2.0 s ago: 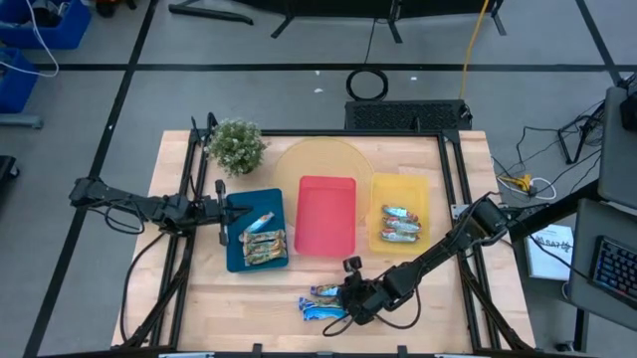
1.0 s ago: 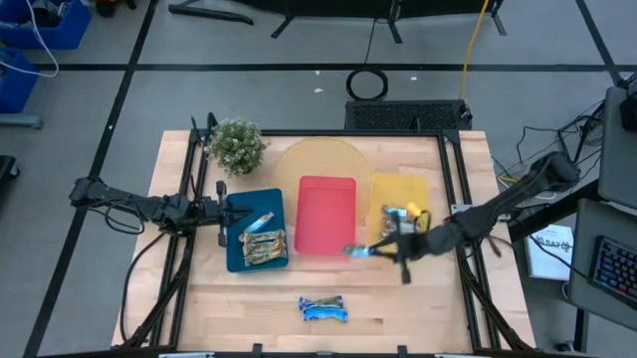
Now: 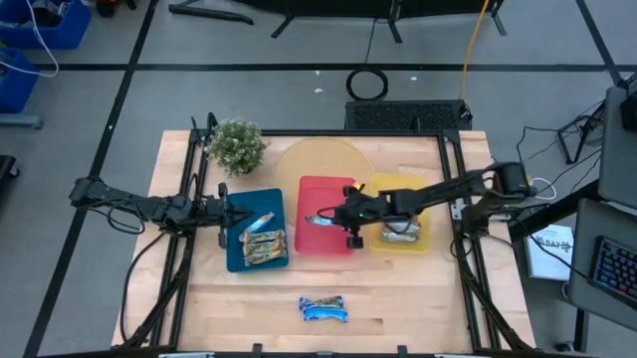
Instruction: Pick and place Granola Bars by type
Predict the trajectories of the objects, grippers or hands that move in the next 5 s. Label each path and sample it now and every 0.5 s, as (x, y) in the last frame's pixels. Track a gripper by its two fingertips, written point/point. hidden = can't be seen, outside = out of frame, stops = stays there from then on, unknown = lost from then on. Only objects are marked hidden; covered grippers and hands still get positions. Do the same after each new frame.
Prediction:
dark blue patterned granola bar: (320, 302) (320, 302) (320, 302) (320, 302) (320, 302) (321, 302) (321, 303) (321, 299) (298, 260) (295, 229) (312, 227)
robot's left gripper: (255, 213)/(255, 214) (255, 213)/(255, 214) (255, 217)/(255, 218) (283, 245)/(283, 245) (321, 283)/(319, 294) (319, 288)/(317, 306) (319, 288)/(317, 301) (319, 297)/(318, 299) (300, 261)/(300, 263) (286, 230)/(286, 231) (321, 230)/(321, 232)
robot's right gripper: (331, 222)/(331, 220) (332, 221)/(332, 214) (353, 219)/(353, 215) (377, 206)/(377, 206) (378, 216)/(378, 216) stops

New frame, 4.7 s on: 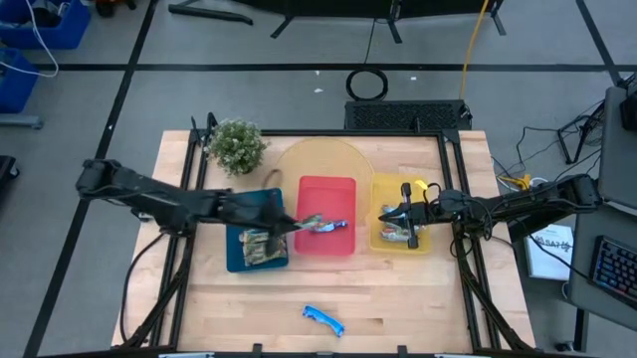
dark blue patterned granola bar: (304, 224) (318, 230) (329, 235) stops
robot's left gripper: (300, 225)/(300, 226) (324, 233)/(324, 233) (322, 228)/(322, 235) (273, 225)/(272, 226) (259, 223)/(259, 223) (259, 217)/(259, 219) (260, 219)/(260, 221) stops
robot's right gripper: (378, 216)/(378, 216) (378, 217)/(378, 217) (378, 217)/(378, 217) (378, 218)/(378, 218) (377, 209)/(377, 209) (368, 221)/(368, 221) (325, 288)/(325, 282) (314, 323)/(317, 302) (329, 322)/(332, 305) (329, 322)/(329, 312) (321, 322)/(320, 320)

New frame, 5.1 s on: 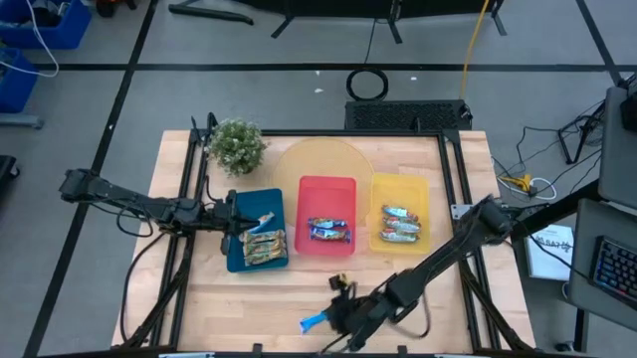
bright blue granola bar: (320, 318) (372, 244) (359, 229) (347, 214) (336, 201) (331, 202) (330, 206) stops
robot's left gripper: (260, 223)/(260, 225) (260, 222)/(260, 224) (260, 222)/(260, 224) (260, 214)/(260, 216) (259, 210)/(259, 212) (258, 209)/(258, 211) (258, 209)/(258, 211) (258, 206)/(258, 208) (258, 203)/(259, 203) (255, 207)/(255, 208) (247, 204)/(247, 204)
robot's right gripper: (322, 318)/(321, 315) (363, 248)/(363, 245) (360, 221)/(360, 219) (339, 202)/(339, 200) (334, 202)/(334, 200) (329, 202)/(330, 200) (328, 208)/(328, 207) (330, 208)/(330, 202) (350, 205)/(350, 204) (390, 200)/(390, 200) (401, 197)/(401, 197)

